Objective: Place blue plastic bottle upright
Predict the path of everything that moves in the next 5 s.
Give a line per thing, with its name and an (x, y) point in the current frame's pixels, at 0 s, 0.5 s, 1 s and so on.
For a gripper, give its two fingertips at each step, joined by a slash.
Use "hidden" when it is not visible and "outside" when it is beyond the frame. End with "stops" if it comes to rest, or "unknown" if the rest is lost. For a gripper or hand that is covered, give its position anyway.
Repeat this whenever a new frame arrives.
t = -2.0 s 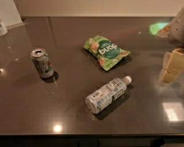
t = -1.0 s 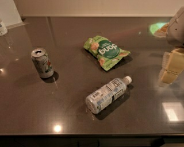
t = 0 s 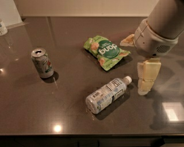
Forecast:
clear plastic bottle with blue label: (108, 94) (108, 94) (108, 94) (108, 94) (108, 94) (108, 90) (110, 77) (112, 63) (111, 57) (111, 54) (111, 51)
robot gripper with yellow fingers: (121, 44)/(142, 94) (111, 54)/(139, 100) (101, 64)/(136, 107) (99, 73)/(132, 109) (102, 81)/(123, 104) (105, 81)/(118, 96) (104, 67)/(118, 83) (105, 54)/(120, 70) (104, 47)/(119, 64) (102, 44)/(118, 60) (102, 43)/(119, 57)

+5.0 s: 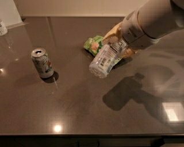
clear plastic bottle with blue label: (111, 51) (111, 46) (111, 46) (111, 47) (111, 48) (111, 47) (110, 48) (109, 52) (110, 56) (111, 60) (113, 62)
robot gripper with yellow fingers: (102, 43)/(119, 57) (102, 37)/(120, 50) (102, 38)/(119, 47) (103, 41)/(118, 46) (103, 44)/(117, 45) (102, 44)/(117, 45) (101, 46)/(116, 46) (101, 51)/(113, 47) (102, 58)/(114, 49) (104, 65)/(115, 51) (107, 69)/(117, 54)

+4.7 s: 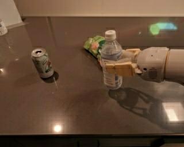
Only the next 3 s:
clear plastic bottle with blue label: (112, 61) (114, 63) (115, 65) (117, 66) (118, 68) (118, 70) (118, 73)
robot gripper with yellow fingers: (105, 67)/(116, 52) (108, 69)/(118, 54) (109, 71)/(120, 56) (111, 72)/(122, 58) (113, 73)/(123, 60) (111, 79)/(127, 59) (109, 84)/(131, 58)

